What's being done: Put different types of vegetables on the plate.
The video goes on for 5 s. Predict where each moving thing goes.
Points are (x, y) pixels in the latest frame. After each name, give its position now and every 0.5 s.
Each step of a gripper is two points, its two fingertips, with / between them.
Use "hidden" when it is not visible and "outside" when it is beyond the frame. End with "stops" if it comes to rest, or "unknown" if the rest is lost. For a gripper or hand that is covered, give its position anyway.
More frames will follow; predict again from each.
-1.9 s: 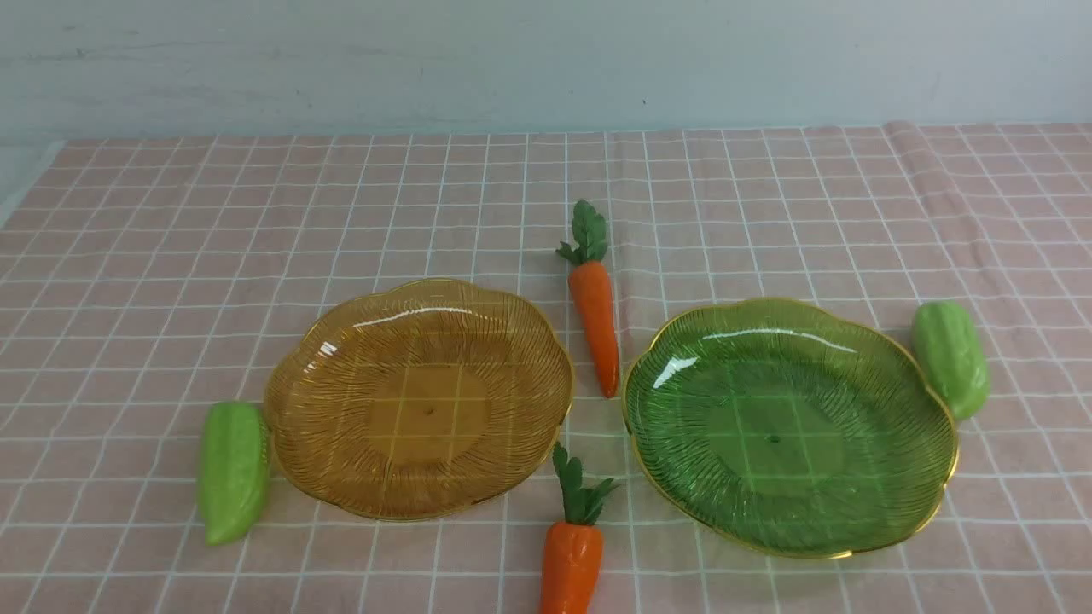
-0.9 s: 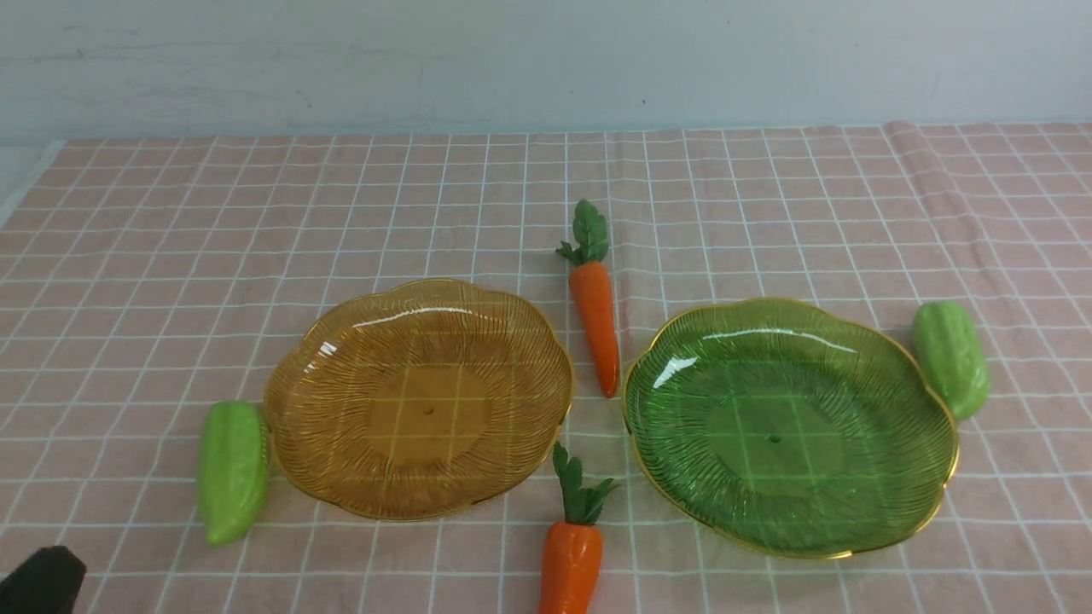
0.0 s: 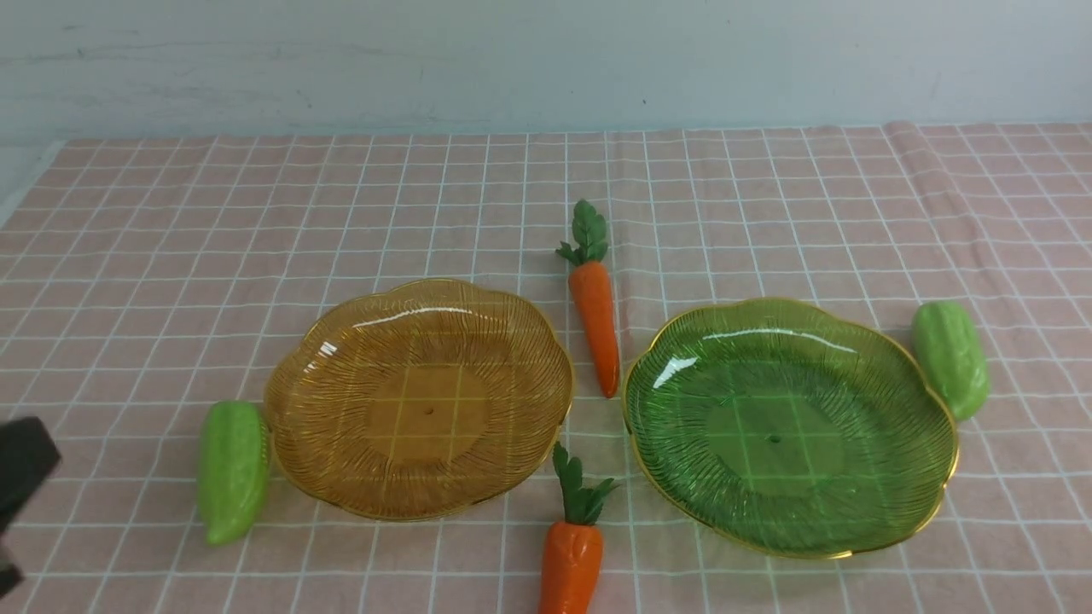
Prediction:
green gourd: (234, 469) (234, 469) (234, 469) (215, 456) (196, 443) (177, 430) (328, 321) (376, 384) (358, 397) stops
green gourd: (950, 358) (950, 358) (950, 358) (950, 358) (950, 358) (950, 358) (950, 358) (950, 358) (930, 338) (831, 238) (614, 269)
robot's left gripper: outside (189, 521)/(189, 521) (208, 452)/(247, 449) (210, 504)/(280, 496) (206, 520)/(261, 517) (162, 452)/(209, 450) (320, 370)/(363, 374) (359, 410)/(420, 419) (335, 415)/(397, 425) (222, 335)/(222, 335) (60, 335)/(60, 335)
robot's right gripper: outside outside outside outside outside outside outside (1007, 277)/(1039, 283) (908, 318)/(985, 333) (937, 261)/(992, 269) (579, 203)/(628, 211)

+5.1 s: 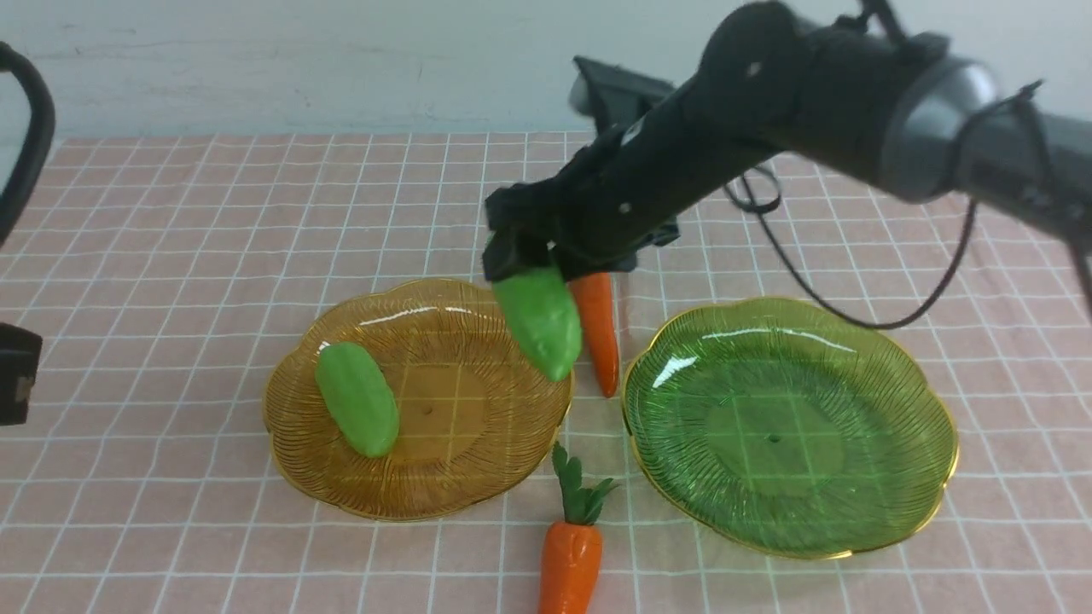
green gourd: (536, 316) (449, 397) (437, 384) stops
orange carrot with leaves: (573, 546) (573, 546) (573, 546) (573, 546) (568, 542) (556, 534) (754, 302) (776, 420) stops
orange carrot with leaves: (592, 297) (592, 297) (592, 297) (592, 297) (592, 297) (592, 297) (592, 297) (592, 297) (592, 297) (604, 304) (568, 138)
robot's left gripper: (51, 347)/(51, 347) (36, 390)/(36, 390) (53, 428)/(53, 428) (70, 494)/(70, 494) (71, 495)/(71, 495) (71, 495)/(71, 495) (44, 484)/(44, 484) (25, 462)/(25, 462) (24, 462)/(24, 462) outside outside
robot's right gripper: (510, 253)/(560, 257) (412, 355)/(479, 356) (490, 297)/(562, 282) (521, 599)/(596, 564) (536, 612)/(583, 589) (574, 464)/(615, 440) (769, 354)/(810, 351) (701, 301)/(769, 298) (587, 238)/(644, 230) (574, 307)/(611, 300) (536, 144)/(573, 144)

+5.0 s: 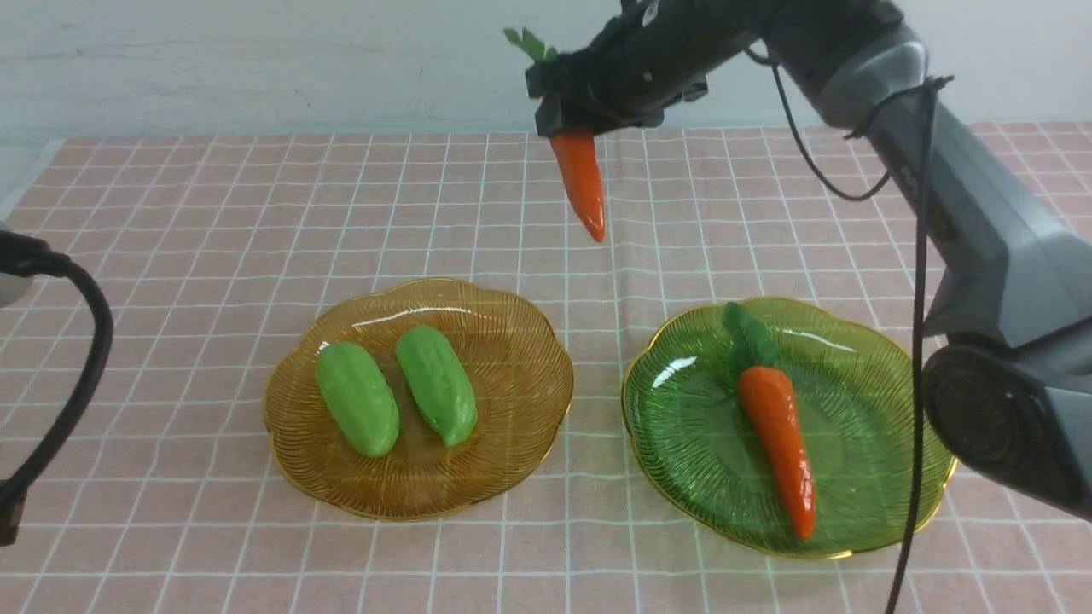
orange carrot with leaves: (568, 138) (607, 124) (734, 358) (721, 416) (718, 428) stops
robot's right gripper: (536, 144)/(573, 144) (593, 95)/(637, 93) (698, 371)/(744, 363) (744, 256)/(803, 242) outside outside stops

